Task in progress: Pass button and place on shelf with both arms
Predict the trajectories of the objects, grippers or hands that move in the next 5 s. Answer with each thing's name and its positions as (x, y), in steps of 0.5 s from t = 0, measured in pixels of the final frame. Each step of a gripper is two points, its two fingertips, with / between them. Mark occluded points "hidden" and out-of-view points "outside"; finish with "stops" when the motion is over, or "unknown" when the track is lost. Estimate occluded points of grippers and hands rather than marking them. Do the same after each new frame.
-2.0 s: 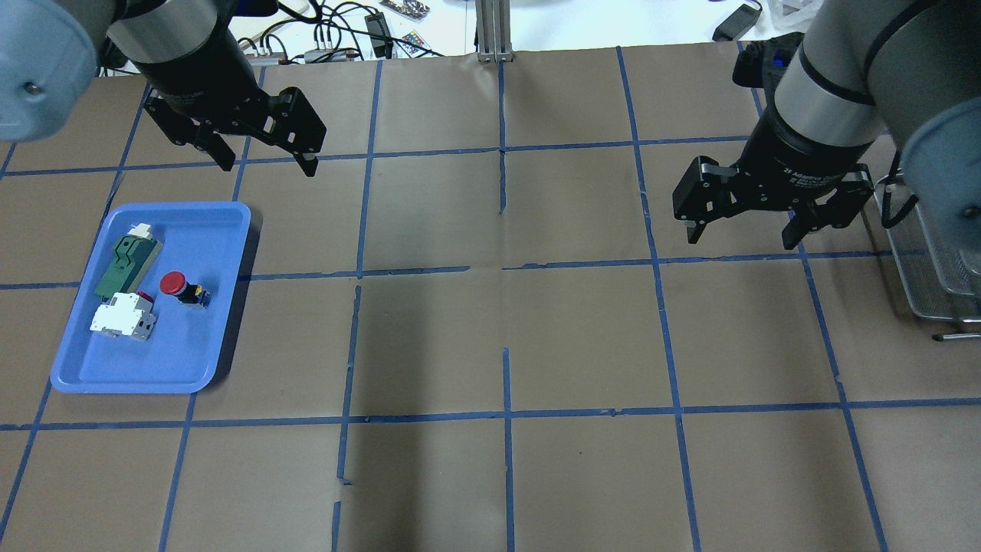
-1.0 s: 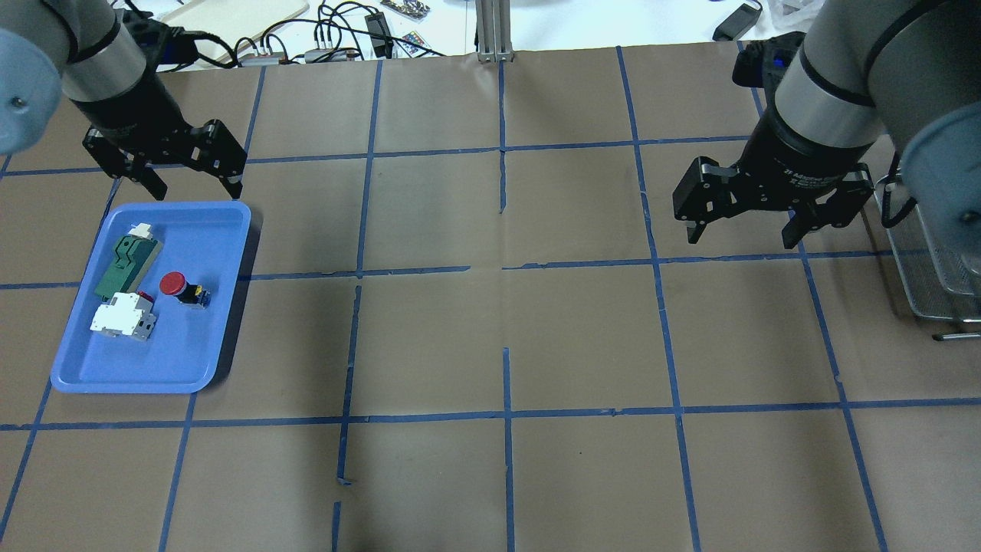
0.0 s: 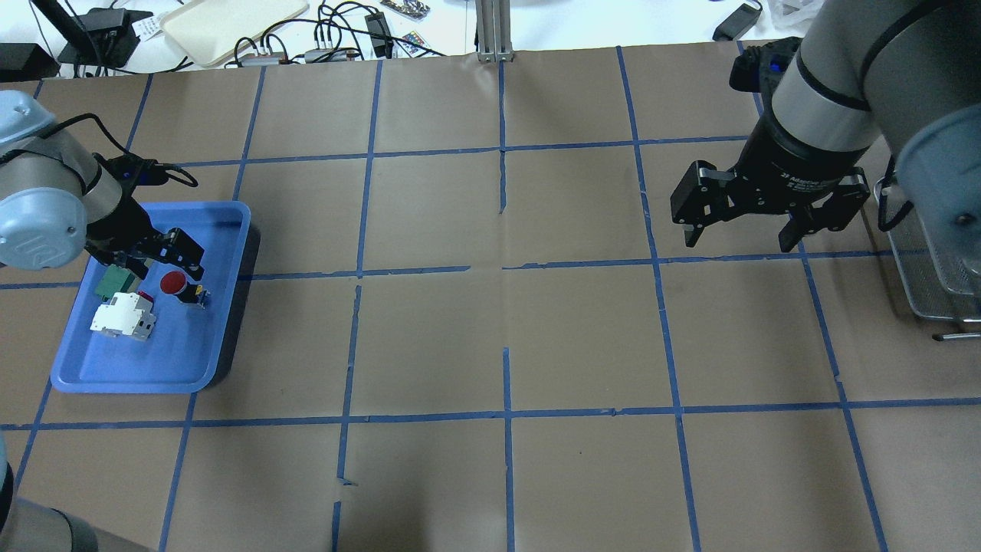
red push button: (182, 288) (183, 288) (197, 272) (239, 220) (344, 158) (459, 137) (502, 132) (536, 129) (547, 125) (550, 120) (553, 115)
robot's left gripper: (146, 276)/(198, 276) (161, 282)/(199, 282) (173, 277)/(196, 278) (220, 217)/(239, 214) (325, 159)/(337, 145) (438, 139)/(448, 113) (485, 140)/(494, 110) (519, 141)/(527, 109) (532, 123)/(537, 85) stops
robot's right gripper: (694, 240)/(781, 246) (693, 241)/(779, 247) (693, 240)/(779, 246) (684, 226)/(766, 241) (688, 184)/(754, 227) (667, 130)/(710, 200) (683, 91)/(707, 175) (671, 63)/(678, 150) (658, 56)/(654, 139) (643, 64)/(636, 137) (600, 87)/(597, 167)

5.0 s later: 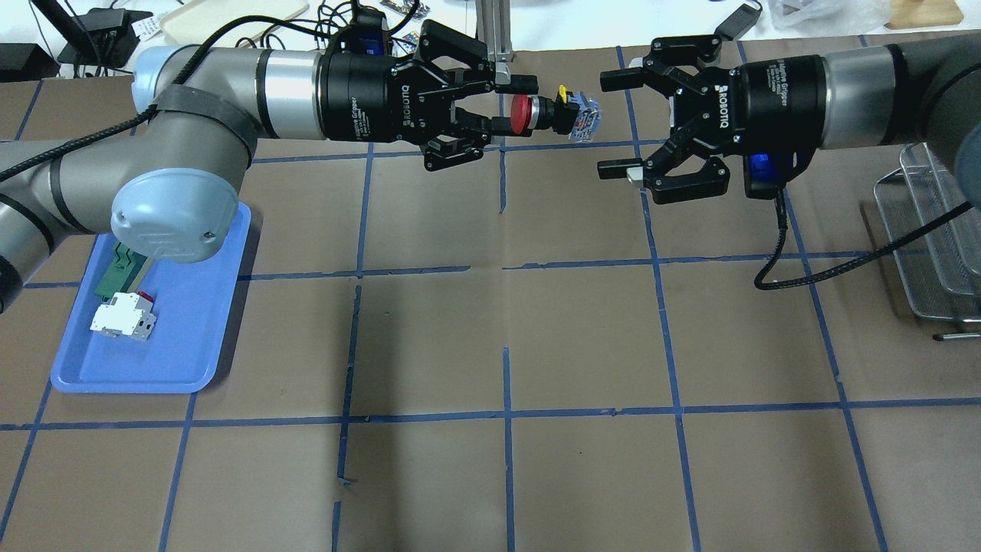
red push button: (553, 115) (553, 115) (553, 115) (553, 115) (553, 115) (554, 115) (556, 114) (558, 113) (562, 111) (608, 106) (707, 114)
robot's left gripper: (535, 124)/(540, 87) (535, 124)/(541, 86) (535, 123)/(541, 85) (536, 123)/(542, 86) (536, 123)/(542, 86) (536, 123)/(542, 85) (538, 124)/(543, 87) (539, 125)/(546, 87) (524, 144)/(535, 60) (487, 164)/(512, 92) (393, 197)/(440, 151)
robot's right gripper: (599, 89)/(596, 168) (594, 109)/(591, 183) (595, 102)/(591, 174) (593, 90)/(587, 164) (584, 91)/(578, 164) (577, 93)/(572, 165) (565, 109)/(562, 144) (563, 105)/(560, 135) (565, 104)/(562, 131) (607, 99)/(605, 128) (705, 94)/(710, 124)

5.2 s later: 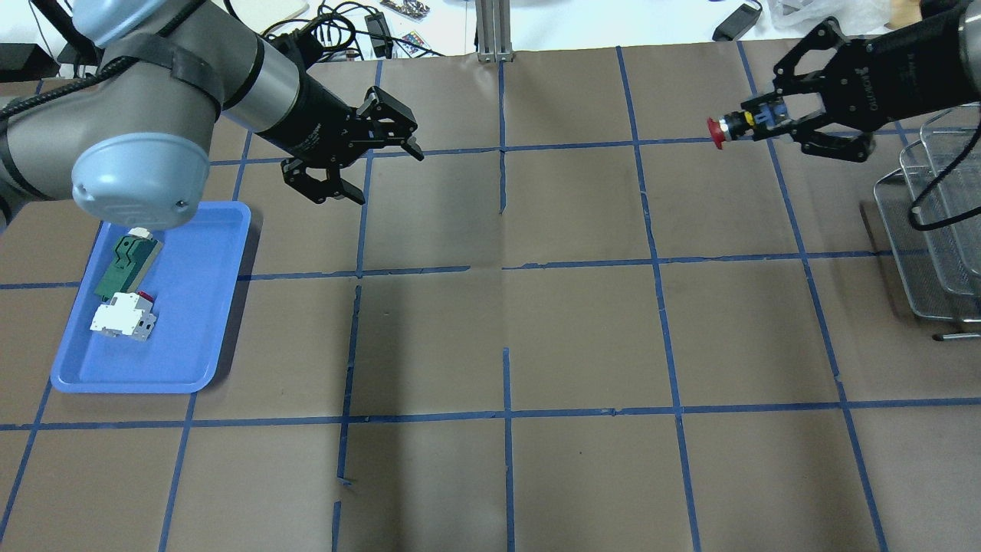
red push button: (748, 121) (890, 167) (975, 178) (979, 178) hidden hidden hidden hidden hidden hidden hidden
robot's left gripper: (367, 197)/(419, 156) (288, 172)/(358, 150) (254, 157)/(330, 154) (249, 163)/(326, 161) (248, 162)/(325, 160) stops
robot's right gripper: (751, 107)/(760, 133) (900, 157)/(921, 173) outside outside outside outside outside outside (836, 206)/(918, 207) (724, 247)/(803, 238) (716, 279)/(799, 267)

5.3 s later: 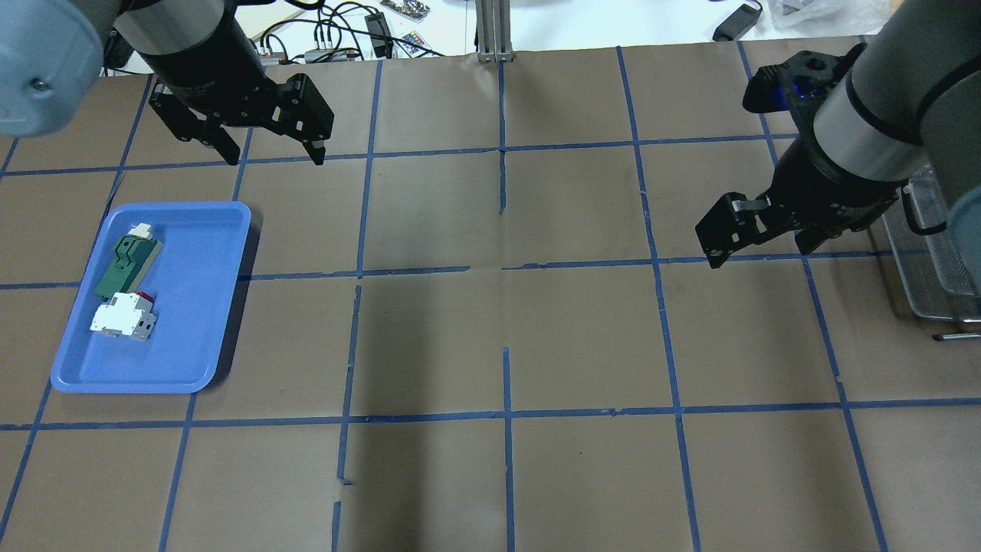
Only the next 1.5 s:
robot's right gripper: (716, 260)/(799, 248) (697, 221)/(780, 210) stops

